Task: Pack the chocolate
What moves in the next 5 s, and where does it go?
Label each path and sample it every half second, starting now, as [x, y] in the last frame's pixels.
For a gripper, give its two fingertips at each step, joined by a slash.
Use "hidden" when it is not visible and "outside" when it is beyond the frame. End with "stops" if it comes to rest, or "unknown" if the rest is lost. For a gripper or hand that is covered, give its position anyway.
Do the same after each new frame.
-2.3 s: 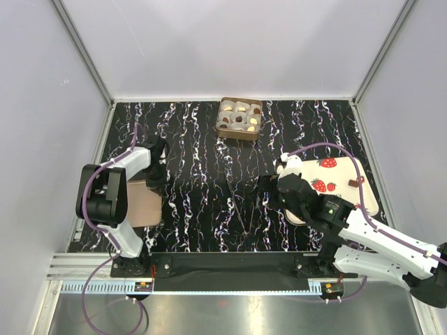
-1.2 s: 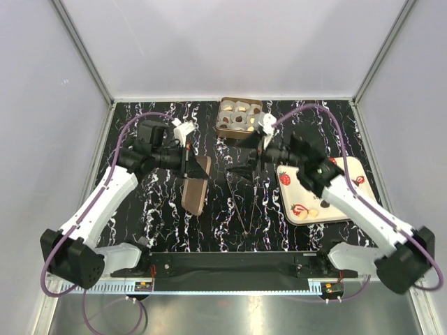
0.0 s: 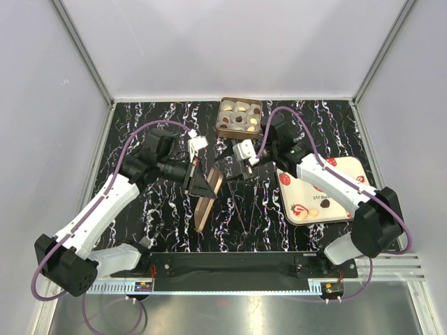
rose-gold tin lid: [208, 199] [206, 203] [203, 199] [200, 195] [198, 178] [195, 155] [195, 140] [197, 126] [200, 131] [201, 134] [206, 140]
robot's left gripper: [216, 195]/[216, 195] [215, 196]/[215, 196] [212, 188]/[212, 188] [208, 186]/[208, 186] [190, 148]/[198, 148] [157, 137]/[171, 134] [142, 120]/[158, 117] [151, 117]/[168, 124] [171, 114]/[185, 135] [198, 125]/[203, 146] [203, 141]/[203, 144]
robot's right gripper: [221, 181]/[214, 162] [218, 183]/[215, 176] [218, 180]/[216, 175] [218, 183]/[216, 179] [211, 174]/[210, 172] [211, 163]/[211, 162] [208, 131]/[207, 130] [213, 133]/[213, 131] [220, 137]/[219, 136] [219, 138]/[218, 137] [221, 138]/[218, 133]

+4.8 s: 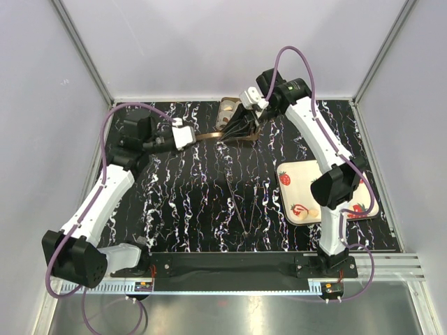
rose-gold tin lid: [201, 137] [212, 143] [203, 136] [199, 119] [203, 101] [214, 96] [231, 90] [239, 92] [239, 100] [239, 103] [240, 105]
robot's left gripper: [201, 136]/[202, 140] [202, 146]/[202, 148] [190, 143]/[191, 146] [183, 115]/[184, 116] [188, 94]/[188, 93] [202, 92]/[201, 91] [198, 93]/[199, 87] [198, 98]/[205, 93] [205, 113]/[213, 108] [211, 113]/[218, 108] [212, 112]/[219, 108]
robot's right gripper: [219, 138]/[218, 137] [226, 140]/[215, 113] [238, 97]/[250, 85] [237, 103]/[244, 98] [234, 103]/[235, 100] [232, 98]/[232, 97] [243, 90]/[243, 90] [248, 92]/[249, 93] [248, 96]/[248, 97] [249, 99]/[249, 100] [250, 103]/[251, 104]

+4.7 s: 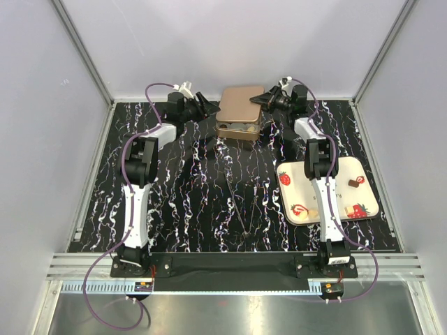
robot's right gripper: [250, 101]/[250, 102] [251, 104]/[251, 105] [251, 105]/[251, 106] [251, 105]/[251, 106] [251, 108]/[251, 110] [253, 107]/[254, 111] [259, 107]/[259, 111] [261, 107]/[261, 109] [260, 109]/[260, 110] stops

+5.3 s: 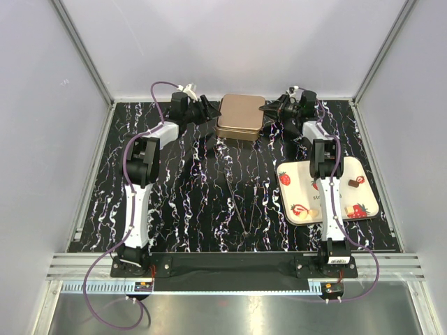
tin box of chocolates: [240, 119] [240, 119] [240, 119] [240, 119] [239, 119] [237, 120] [234, 121] [234, 121] stops
robot's left gripper: [211, 117]/[219, 113] [210, 118]/[219, 115] [210, 119]/[219, 115] [210, 119]/[219, 115] [210, 118]/[219, 115] [208, 117]/[216, 113] [211, 113]/[218, 109] [201, 108]/[201, 107] [208, 120]/[208, 120] stops

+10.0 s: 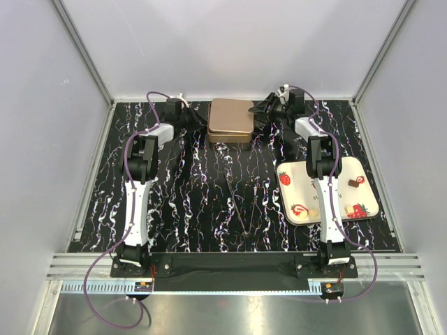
robot's left gripper: [206, 124]/[207, 123] [206, 124]/[207, 123] [207, 121]/[208, 120] [207, 121]/[208, 120] [203, 115]/[204, 115] [203, 115]/[205, 114] [204, 115]/[205, 114] [204, 115]/[206, 114] [205, 115]/[206, 115] [202, 115]/[203, 114] [212, 115]/[213, 115]
robot's right gripper: [249, 111]/[252, 118] [249, 111]/[252, 117] [250, 109]/[254, 115] [252, 112]/[256, 119] [253, 110]/[258, 115] [253, 109]/[259, 117] [255, 108]/[260, 114] [254, 110]/[258, 114] [247, 110]/[250, 113] [247, 111]/[248, 112] [243, 110]/[244, 111]

